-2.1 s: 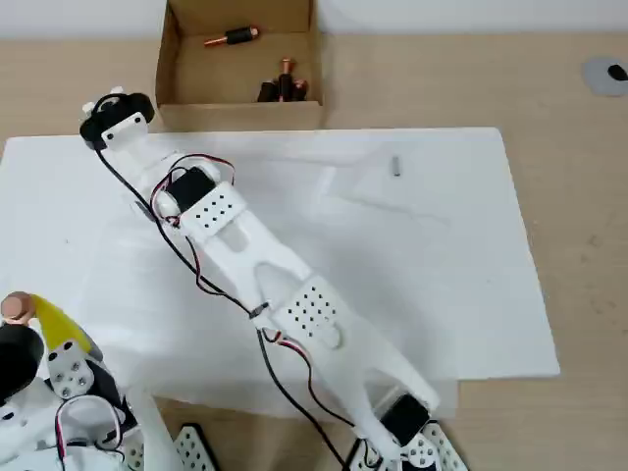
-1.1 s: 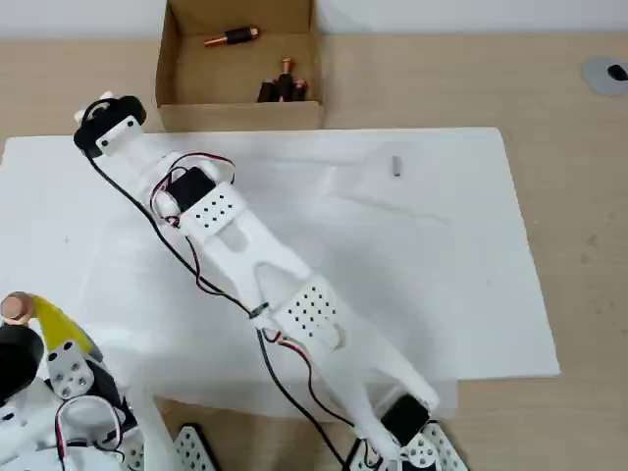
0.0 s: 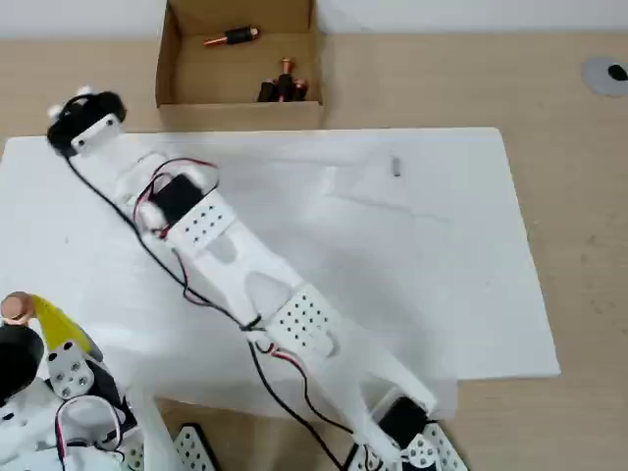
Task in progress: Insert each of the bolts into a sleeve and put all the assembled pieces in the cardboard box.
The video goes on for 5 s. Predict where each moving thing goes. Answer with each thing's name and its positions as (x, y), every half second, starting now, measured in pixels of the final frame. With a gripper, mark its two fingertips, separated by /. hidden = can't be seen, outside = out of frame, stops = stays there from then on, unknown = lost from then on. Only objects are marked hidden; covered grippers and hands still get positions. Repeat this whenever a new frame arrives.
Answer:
copper bolt: (22, 314) (22, 314) (22, 314) (20, 319) (20, 330) (20, 330) (14, 327) (10, 325) (7, 324) (4, 322) (7, 307)
black sleeve: hidden hidden (147, 185) (147, 185) (147, 185) hidden hidden hidden hidden (102, 201) (86, 205)
left gripper: (27, 295)/(9, 308) (27, 295)/(9, 308) (27, 295)/(9, 308) (24, 298)/(5, 313) (27, 311)/(5, 326) (27, 311)/(5, 326) (19, 309)/(1, 323) (15, 306)/(0, 320) (11, 304)/(0, 318) (4, 307)/(0, 321) (10, 293)/(2, 306)
right gripper: (127, 180)/(145, 161) (130, 187)/(150, 169) (136, 195)/(157, 179) (140, 203)/(162, 186) (144, 204)/(160, 183) (115, 170)/(133, 148) (130, 175)/(150, 157) (134, 188)/(154, 170) (130, 199)/(152, 181) (137, 207)/(159, 188) (173, 184)/(197, 168)

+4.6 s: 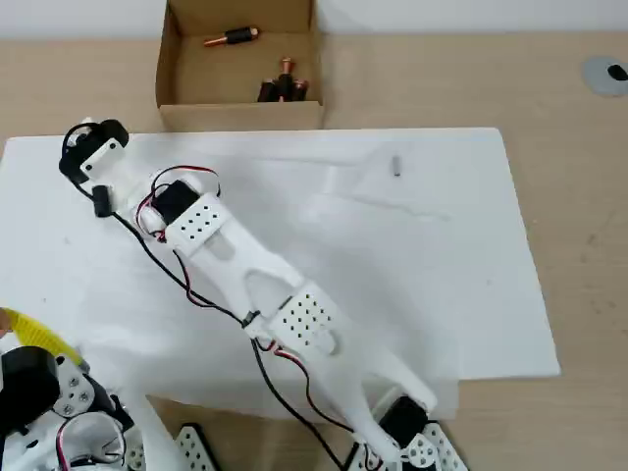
copper bolt: (3, 322) (8, 303) (14, 284) (51, 287) (70, 290) (70, 290) (70, 290) hidden hidden (70, 290) (70, 290)
black sleeve: (102, 201) (82, 206) (63, 211) (59, 212) (62, 211) (71, 209) (78, 203) hidden hidden (52, 186) (57, 184)
left gripper: (3, 308)/(0, 322) (12, 289)/(2, 302) (21, 271)/(4, 283) (45, 271)/(29, 283) (58, 268)/(40, 285) (52, 234)/(27, 254) (73, 196)/(44, 211) (103, 183)/(65, 195) (85, 175)/(50, 186) (63, 173)/(37, 182) (65, 178)/(42, 184)
right gripper: (138, 208)/(160, 189) (182, 179)/(206, 162) (225, 149)/(252, 135) (220, 156)/(242, 135) (212, 162)/(232, 138) (212, 162)/(232, 138) (212, 162)/(232, 138) (212, 162)/(232, 138) (210, 162)/(230, 139) (212, 161)/(232, 137) (219, 156)/(239, 132)

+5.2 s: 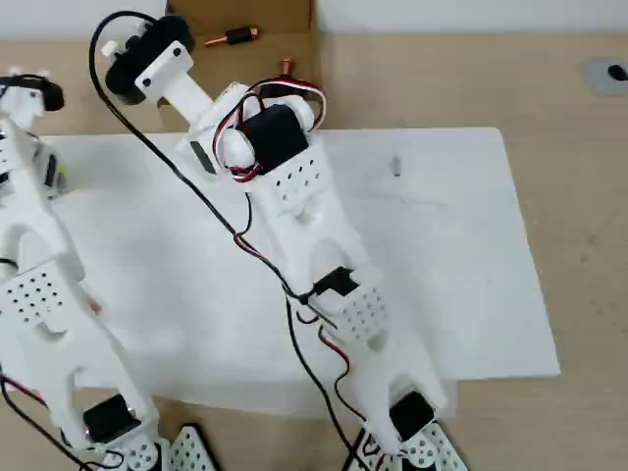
copper bolt: (70, 290) hidden (70, 290) hidden (72, 288) (72, 288) (70, 288) (72, 288) (70, 291) (65, 303) (41, 304)
left gripper: (64, 174)/(41, 182) (97, 187)/(74, 194) (161, 213)/(138, 219) (187, 216)/(143, 239) (116, 245)/(75, 280) (101, 261)/(65, 297) (74, 250)/(37, 288) (72, 251)/(38, 288) (63, 269)/(42, 288) (56, 284)/(41, 297) (29, 286)/(17, 298)
right gripper: (219, 156)/(239, 132) (219, 156)/(239, 132) (219, 156)/(239, 132) (212, 162)/(232, 138) (197, 176)/(218, 153) (174, 205)/(195, 186) (164, 222)/(186, 202) (163, 224)/(185, 204) (163, 224)/(185, 204) (161, 227)/(184, 207) (155, 235)/(179, 216)

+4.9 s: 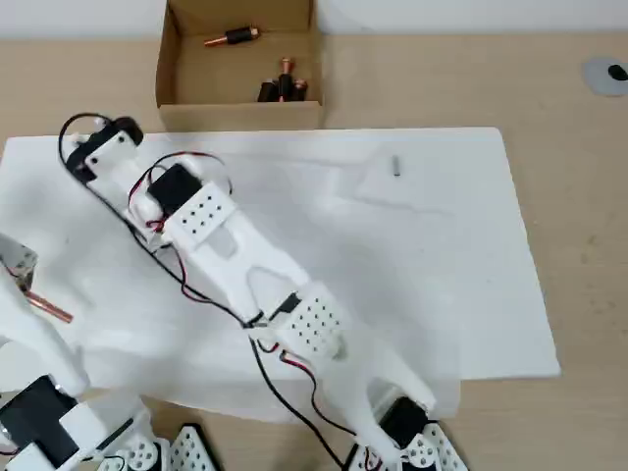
copper bolt: (40, 301) (43, 313) (28, 309) (14, 305) (4, 305) (3, 310) (2, 314) (2, 314) (2, 314) hidden (15, 206)
black sleeve: (162, 231) hidden hidden hidden hidden hidden hidden hidden hidden hidden (257, 153)
left gripper: (28, 284)/(17, 296) (29, 292)/(17, 304) (18, 290)/(10, 302) (7, 287)/(4, 300) (0, 286)/(0, 298) outside outside outside outside outside (0, 186)/(0, 196)
right gripper: (156, 235)/(181, 216) (151, 235)/(176, 217) (151, 235)/(175, 219) (152, 236)/(174, 221) (154, 236)/(175, 222) (158, 236)/(177, 222) (162, 235)/(180, 222) (166, 233)/(184, 219) (172, 221)/(190, 207) (196, 195)/(214, 180) (240, 173)/(261, 155)

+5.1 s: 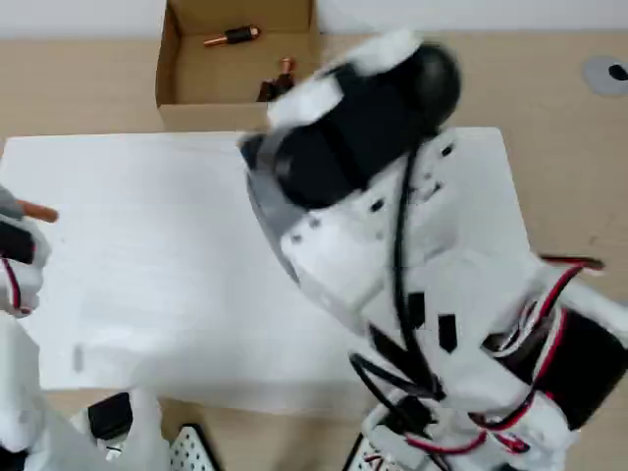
copper bolt: (15, 206) (85, 177) (91, 252) (116, 212) (134, 206) (136, 199) (129, 176) (145, 183) (149, 192) (154, 196) (154, 194)
black sleeve: (257, 153) hidden (206, 230) (185, 243) (186, 246) (190, 241) (186, 236) stops
left gripper: (0, 186)/(0, 196) (77, 147)/(53, 160) (90, 228)/(56, 236) (117, 190)/(84, 197) (135, 182)/(105, 187) (135, 172)/(107, 178) (129, 149)/(101, 156) (147, 156)/(119, 162) (150, 164)/(122, 169) (155, 166)/(128, 172) (155, 164)/(128, 170)
right gripper: (249, 169)/(271, 150) (226, 242)/(243, 226) (197, 241)/(217, 223) (173, 253)/(194, 231) (174, 256)/(195, 234) (179, 251)/(198, 229) (174, 245)/(192, 220) (173, 243)/(191, 219) stops

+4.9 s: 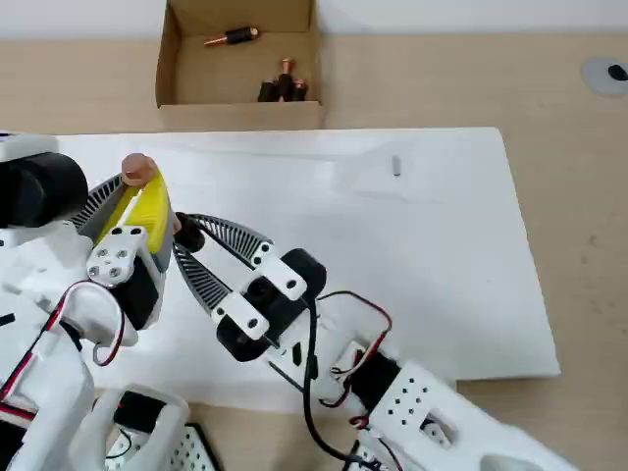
copper bolt: (155, 195) (151, 189) (148, 183) (146, 181) (158, 190) (171, 207) (184, 217) (207, 216) (235, 77) (244, 43) (249, 23)
black sleeve: (185, 232) (185, 232) (185, 232) (185, 232) (188, 231) (189, 231) (194, 226) (208, 215) (235, 79) (245, 45) (250, 26)
left gripper: (156, 165)/(129, 171) (151, 160)/(125, 166) (146, 154)/(121, 161) (144, 152)/(120, 159) (157, 162)/(131, 169) (178, 177)/(142, 183) (177, 189)/(130, 192) (153, 191)/(99, 193) (68, 174)/(41, 184) (68, 208)/(53, 212) (69, 229)/(60, 230)
right gripper: (173, 240)/(192, 215) (173, 240)/(192, 215) (174, 240)/(192, 215) (174, 240)/(192, 215) (176, 240)/(194, 213) (177, 240)/(196, 213) (182, 236)/(201, 208) (193, 221)/(214, 196) (222, 85)/(245, 68) (233, 50)/(255, 39) (239, 29)/(260, 23)

